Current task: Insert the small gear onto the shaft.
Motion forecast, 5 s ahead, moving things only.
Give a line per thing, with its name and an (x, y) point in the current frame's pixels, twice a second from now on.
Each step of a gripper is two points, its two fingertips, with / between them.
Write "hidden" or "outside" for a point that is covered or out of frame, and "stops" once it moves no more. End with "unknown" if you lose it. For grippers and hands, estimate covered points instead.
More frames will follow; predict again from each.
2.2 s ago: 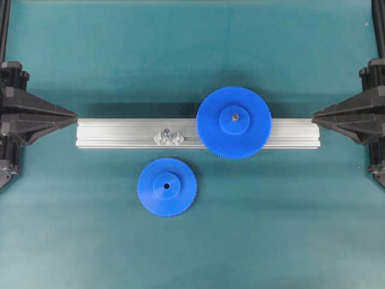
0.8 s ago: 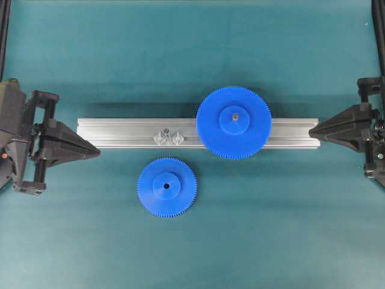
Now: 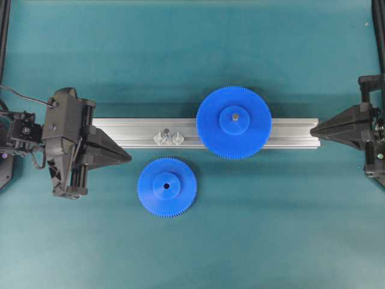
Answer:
robot's left gripper: (127, 158)/(127, 161) (142, 169)/(141, 172) (155, 175)/(155, 178) (165, 186)/(165, 188) (170, 187)/(170, 190) (167, 186)/(167, 189) (169, 180)/(167, 196) (169, 168)/(167, 208) (169, 167)/(167, 206) stops
robot's right gripper: (313, 133)/(313, 131) (314, 136)/(314, 134) (315, 138)/(315, 136) (316, 136)/(316, 135) (317, 136)/(317, 134) (317, 136)/(317, 135) (317, 136)/(317, 134) stops

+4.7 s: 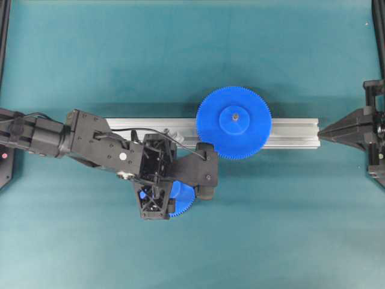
small blue gear: (167, 187) (167, 187) (167, 187) (167, 187) (167, 187) (167, 187) (168, 186) (169, 186) (174, 171) (177, 156) (171, 140)
robot's left gripper: (172, 166)/(170, 205) (169, 166)/(168, 205) (170, 167)/(169, 206) (170, 167)/(169, 206) (170, 173)/(168, 202) (168, 172)/(165, 201) (169, 172)/(166, 201) (175, 170)/(172, 200) (181, 155)/(180, 187) (181, 134)/(181, 168) (175, 121)/(176, 155)

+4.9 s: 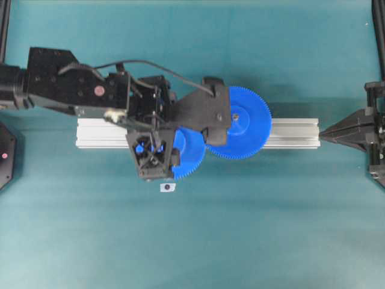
small blue gear: (171, 145) (172, 125) (170, 129) (167, 133) (165, 136) (165, 138) (166, 137) (166, 131) stops
robot's left gripper: (174, 126)/(175, 160) (174, 104)/(177, 137) (175, 100)/(178, 134) (172, 108)/(176, 140) (167, 117)/(170, 148) (167, 120)/(169, 150) (163, 119)/(166, 149) (165, 112)/(168, 142) stops

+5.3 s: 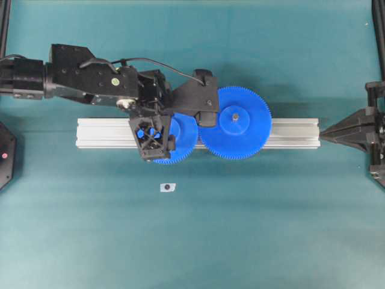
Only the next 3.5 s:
robot's left gripper: (166, 110)/(168, 146) (169, 107)/(172, 145) (169, 108)/(172, 145) (170, 111)/(173, 149) (168, 114)/(169, 154) stops

